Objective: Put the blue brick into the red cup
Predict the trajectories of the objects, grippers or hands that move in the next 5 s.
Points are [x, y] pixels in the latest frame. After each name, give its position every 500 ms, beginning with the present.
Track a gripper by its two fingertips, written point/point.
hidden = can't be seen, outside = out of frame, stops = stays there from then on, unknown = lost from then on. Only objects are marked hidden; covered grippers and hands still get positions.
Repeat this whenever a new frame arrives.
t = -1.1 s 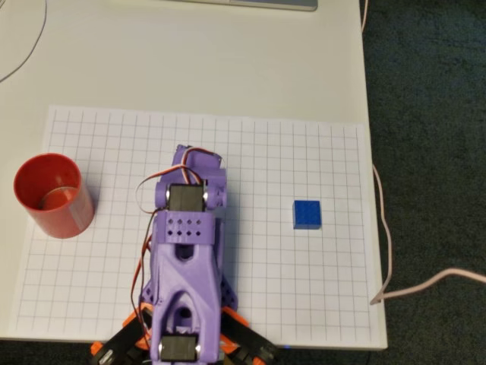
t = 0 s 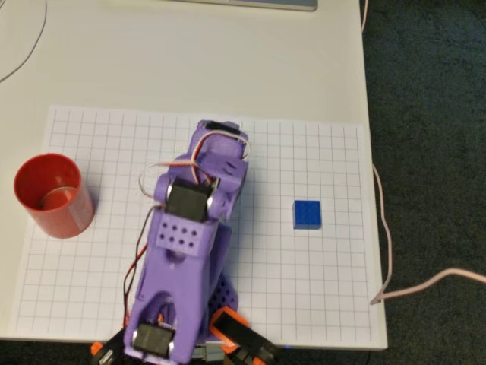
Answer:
gripper: [230, 134]/[230, 134] [304, 129]/[304, 129] [315, 187]/[315, 187] [297, 209]/[297, 209] [312, 210]/[312, 210] [308, 211]/[308, 211] [308, 216]/[310, 170] [293, 236]/[294, 186] [311, 227]/[311, 178] [310, 227]/[311, 209] [358, 126]/[367, 107]

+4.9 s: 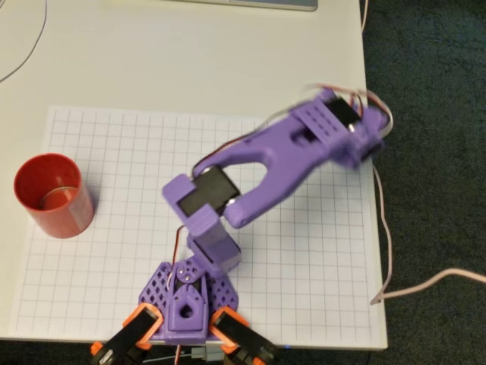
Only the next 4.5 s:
blue brick: hidden hidden [14, 143] [29, 171] [48, 191] [53, 199] stops
gripper: [364, 163]/[372, 144] [193, 45]/[193, 22] [27, 163]/[12, 143] [41, 193]/[22, 175] [53, 188]/[31, 165] [56, 182]/[8, 132] [57, 169]/[57, 169] [181, 52]/[181, 52] [203, 90]/[203, 90] [201, 159]/[201, 159]

